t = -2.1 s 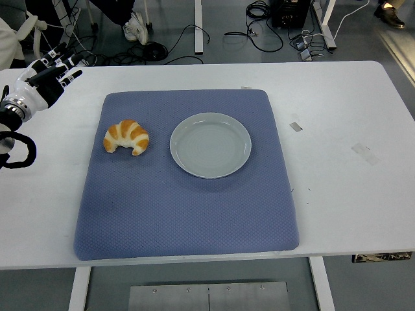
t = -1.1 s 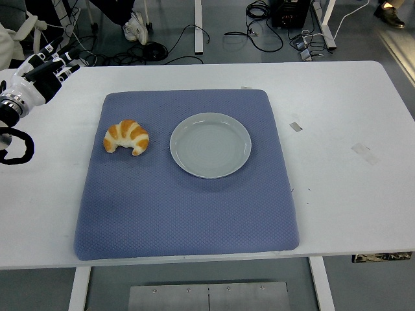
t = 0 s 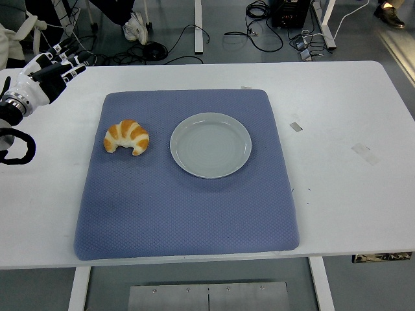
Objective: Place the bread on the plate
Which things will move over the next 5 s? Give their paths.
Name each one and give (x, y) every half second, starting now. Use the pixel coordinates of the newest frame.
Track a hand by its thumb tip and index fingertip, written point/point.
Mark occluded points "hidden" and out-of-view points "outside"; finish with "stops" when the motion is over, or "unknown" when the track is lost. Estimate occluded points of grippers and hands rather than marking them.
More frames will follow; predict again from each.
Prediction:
black and white robot hand: (89, 55)/(74, 38) (103, 66)/(86, 31) (111, 85)/(100, 47) (107, 107)/(105, 65) (107, 131)/(111, 88) (106, 146)/(111, 104) (96, 142)/(100, 100) (111, 144)/(114, 103) (121, 148)/(125, 108) (125, 147)/(129, 107) (128, 144)/(132, 107)

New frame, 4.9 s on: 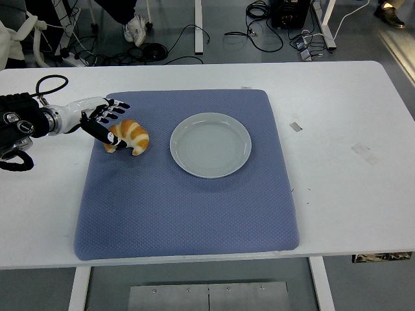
croissant bread: (127, 136) (127, 136) (127, 136) (127, 139) (126, 134) (131, 122) (155, 112) (185, 118) (199, 129) (202, 132) (203, 133)
black and white robot hand: (127, 145)/(130, 106) (132, 143)/(135, 109) (130, 144)/(134, 112) (129, 148)/(133, 122) (128, 140)/(131, 117) (132, 128)/(135, 105) (157, 118)/(159, 94) (187, 123)/(190, 99) (201, 134)/(205, 111) (204, 138)/(208, 115) (206, 138)/(210, 115)

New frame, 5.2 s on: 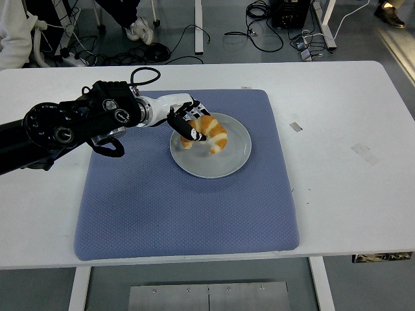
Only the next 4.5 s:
black and white robot hand: (207, 139)/(211, 115) (207, 138)/(211, 115) (207, 139)/(212, 115) (208, 139)/(215, 104) (198, 113)/(200, 72) (167, 68)/(158, 35) (128, 48)/(110, 25) (104, 42)/(84, 25) (91, 33)/(71, 20) (88, 39)/(66, 28)

